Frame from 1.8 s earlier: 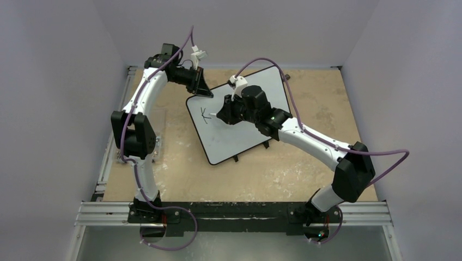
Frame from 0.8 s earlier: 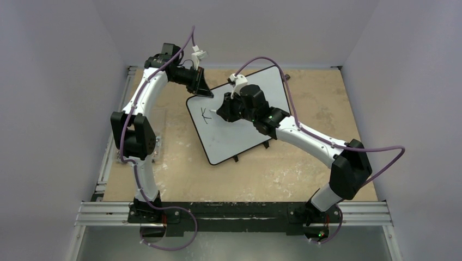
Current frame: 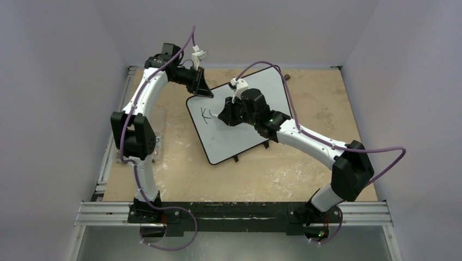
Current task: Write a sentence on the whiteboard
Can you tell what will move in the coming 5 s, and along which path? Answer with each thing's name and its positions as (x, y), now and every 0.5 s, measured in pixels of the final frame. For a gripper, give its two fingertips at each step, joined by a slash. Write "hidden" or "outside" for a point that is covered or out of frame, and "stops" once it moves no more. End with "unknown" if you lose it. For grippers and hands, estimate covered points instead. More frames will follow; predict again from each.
white marker: (218, 116) (216, 110) (214, 107) (216, 108) (219, 107) (221, 107) (221, 110) (221, 114) (222, 117) (221, 112) (223, 111)
robot's right gripper: (220, 116)/(222, 115) (218, 110)/(220, 110) (216, 106)/(218, 105) (219, 108)/(221, 108) (219, 108)/(221, 107) (224, 106)/(225, 105) (224, 109)/(225, 109) (223, 114)/(225, 113) (225, 118)/(226, 117) (222, 109)/(224, 109) (225, 108)/(226, 108)

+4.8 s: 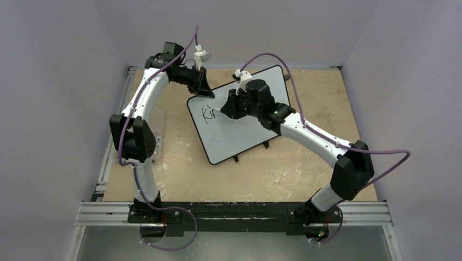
white marker: (221, 110) (224, 111) (226, 114) (228, 115) (230, 112) (230, 105) (232, 105) (228, 109) (228, 114) (232, 108) (230, 100)
robot's right gripper: (223, 109)/(225, 109) (227, 109)/(228, 109) (228, 114)/(230, 114) (229, 115)/(231, 114) (232, 111)/(234, 110) (233, 104)/(234, 104) (234, 104)/(235, 103) (231, 108)/(232, 107) (231, 113)/(233, 113) (235, 107)/(236, 107) (233, 98)/(234, 98)

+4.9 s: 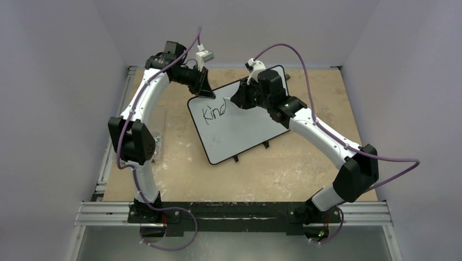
white marker: (230, 99) (232, 106) (236, 110) (241, 108) (247, 111) (249, 109) (244, 109) (240, 108) (236, 108) stops
robot's right gripper: (233, 98)/(234, 98) (234, 105)/(236, 105) (237, 111)/(239, 110) (244, 105)/(246, 104) (249, 111)/(250, 111) (251, 110)/(252, 109) (245, 109)/(247, 108) (240, 111)/(241, 110) (238, 108)/(239, 107) (239, 113)/(241, 112) (240, 116)/(242, 115)

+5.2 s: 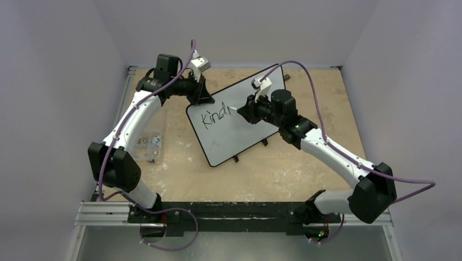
white marker: (237, 110) (237, 106) (241, 111) (243, 112) (243, 110) (244, 106) (242, 105) (242, 108) (246, 110) (250, 107) (253, 99)
robot's right gripper: (239, 109)/(240, 108) (240, 104)/(241, 104) (242, 111)/(244, 110) (246, 111)/(248, 110) (244, 108)/(246, 108) (247, 104)/(248, 104) (242, 105)/(244, 104) (243, 109)/(245, 109) (248, 110)/(250, 109) (251, 105)/(252, 104) (255, 99)/(256, 99)

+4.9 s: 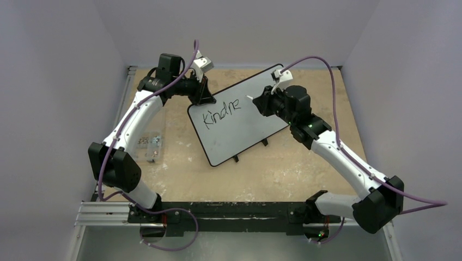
white marker: (253, 99) (251, 99) (247, 99) (248, 102) (250, 105) (252, 110) (250, 108) (256, 101) (259, 97) stops
robot's right gripper: (255, 99)/(257, 99) (253, 98)/(254, 98) (249, 98)/(250, 98) (249, 102)/(251, 101) (254, 104)/(256, 103) (254, 110)/(255, 109) (251, 108)/(252, 107) (259, 101)/(260, 101) (261, 96)/(263, 96) stops

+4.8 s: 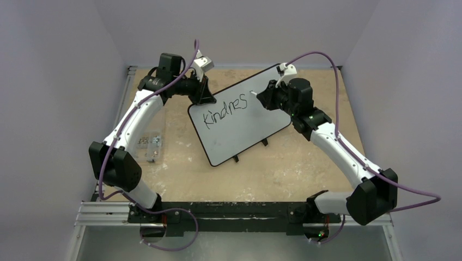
white marker: (257, 95) (257, 97) (261, 99) (261, 102) (258, 102) (261, 100) (266, 98) (263, 102) (238, 127) (227, 135) (226, 138)
robot's right gripper: (259, 95)/(260, 95) (258, 97)/(260, 96) (263, 98)/(265, 98) (263, 102)/(265, 102) (259, 102)/(261, 102) (264, 99)/(265, 98) (269, 99)/(271, 98) (266, 99)/(268, 99) (238, 128)/(240, 127) (228, 135)/(229, 134) (227, 136)/(228, 135)

